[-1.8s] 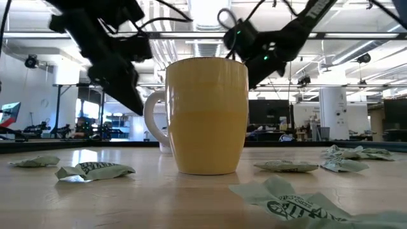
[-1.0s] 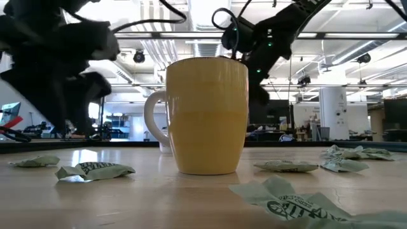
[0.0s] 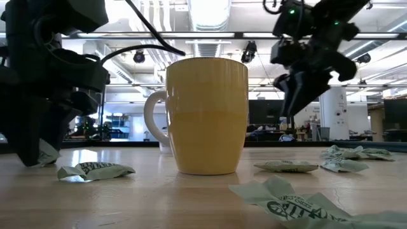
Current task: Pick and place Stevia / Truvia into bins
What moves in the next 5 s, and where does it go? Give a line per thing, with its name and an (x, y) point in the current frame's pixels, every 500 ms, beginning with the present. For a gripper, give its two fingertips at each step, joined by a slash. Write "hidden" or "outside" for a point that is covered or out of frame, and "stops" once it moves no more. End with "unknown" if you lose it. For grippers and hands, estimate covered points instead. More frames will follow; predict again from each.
green sweetener packet: (335, 151) (335, 151) (335, 151) (335, 151) (335, 151) (335, 151) (334, 152) (327, 147) (300, 120) hidden hidden
robot's left gripper: (47, 167)/(32, 170) (89, 134)/(88, 134) (151, 98)/(151, 98) (172, 117)/(172, 118) (174, 101)/(172, 108) (147, 98)/(144, 104) (137, 92)/(135, 98) (136, 90)/(134, 95) (125, 94)/(123, 99) (113, 99)/(108, 104) (107, 92)/(104, 96)
robot's right gripper: (293, 115)/(287, 116) (326, 136)/(320, 137) (328, 136)/(322, 136) (319, 127)/(314, 128) (337, 129)/(328, 131) (326, 130)/(325, 129) (335, 144)/(338, 143) (336, 157)/(338, 155) (275, 108)/(275, 108) (203, 85)/(203, 85) (193, 121)/(194, 121)

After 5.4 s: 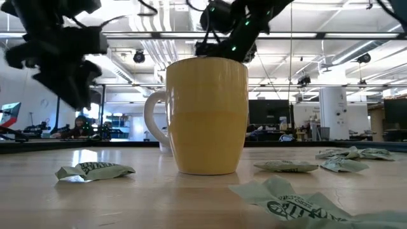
green sweetener packet: (344, 165) (344, 165) (344, 165) (344, 165) (344, 165) (344, 165) (344, 165) (344, 165) (342, 164) (337, 159) (332, 155)
robot's left gripper: (89, 109)/(80, 110) outside outside outside (112, 83)/(111, 84) (170, 78)/(169, 78) (181, 102)/(181, 102) (181, 110)/(180, 112) (171, 104)/(169, 107) (158, 87)/(157, 86) (144, 50)/(138, 43)
robot's right gripper: (206, 101)/(208, 101) (256, 69)/(254, 72) (305, 65)/(300, 69) (309, 54)/(304, 58) (303, 61)/(299, 65) (313, 90)/(309, 91) (322, 112)/(316, 112) (334, 134)/(323, 133) (350, 150)/(334, 148) (349, 164)/(337, 160) (333, 153)/(333, 153)

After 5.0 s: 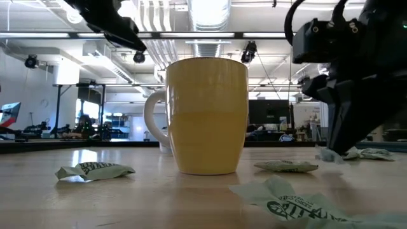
robot's left gripper: (144, 50)/(138, 43) (99, 60)/(80, 50) (47, 83)/(15, 72) (36, 83)/(0, 72) (35, 85)/outside outside outside outside outside outside outside
robot's right gripper: (333, 153)/(333, 153) (259, 91)/(259, 91) (204, 87)/(204, 87) (198, 115)/(198, 115) (194, 115)/(196, 115) (212, 77)/(212, 79) (245, 37)/(241, 41) (256, 8)/(251, 14) (256, 9)/(251, 14) (255, 8)/(250, 13) (254, 6)/(249, 11)

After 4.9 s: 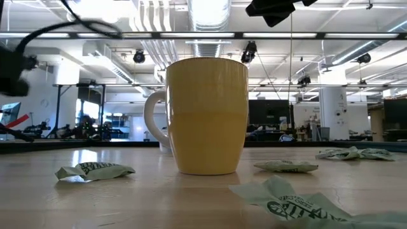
robot's left gripper: outside (109, 105)/(109, 105) (183, 95)/(183, 95) (178, 110)/(178, 110) (181, 122)/(181, 123) (165, 111)/(164, 111) (128, 101)/(125, 98) (132, 82)/(128, 77) stops
robot's right gripper: (254, 7)/(250, 11) (254, 7)/(249, 12) (260, 22)/(255, 26) (262, 25)/(257, 30) (262, 28)/(258, 31) (288, 90)/(286, 91) (320, 125)/(322, 124) (324, 138)/(331, 136) (324, 146)/(334, 143) (328, 155)/(339, 151) (327, 153)/(333, 151)

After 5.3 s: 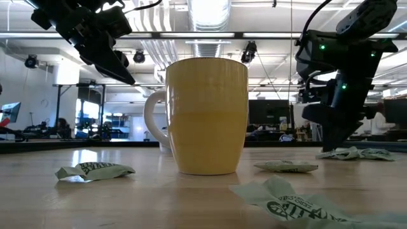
robot's left gripper: (132, 82)/(128, 77) (132, 83)/(127, 77) (132, 85)/(128, 80) (132, 86)/(127, 81) (132, 85)/(127, 81) (103, 93)/(93, 85) outside outside outside outside outside
robot's right gripper: (328, 152)/(331, 151) (300, 135)/(301, 135) (225, 72)/(226, 73) (196, 102)/(197, 102) (189, 110)/(192, 110) (200, 78)/(204, 79) (218, 58)/(217, 61) (218, 54)/(217, 57) (218, 46)/(217, 50) stops

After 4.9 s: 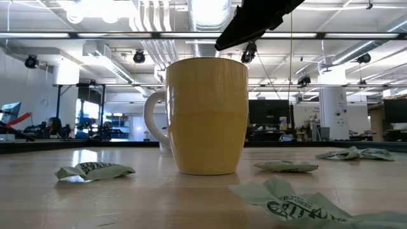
green sweetener packet: hidden hidden hidden (64, 107) (147, 76) hidden hidden hidden hidden hidden hidden
robot's left gripper: outside outside outside (89, 100)/(88, 101) (164, 71)/(164, 72) (180, 106)/(180, 106) (183, 123)/(183, 123) (180, 116)/(181, 118) (160, 91)/(160, 90) (133, 81)/(128, 77) (135, 74)/(129, 68)
robot's right gripper: (219, 44)/(218, 48) (219, 45)/(218, 48) (219, 45)/(218, 48) (219, 45)/(218, 47) (222, 49)/(221, 51) (224, 51)/(223, 53) (225, 52)/(223, 54) (243, 73)/(241, 74) (293, 116)/(293, 115) (318, 144)/(319, 143) (324, 155)/(325, 152)

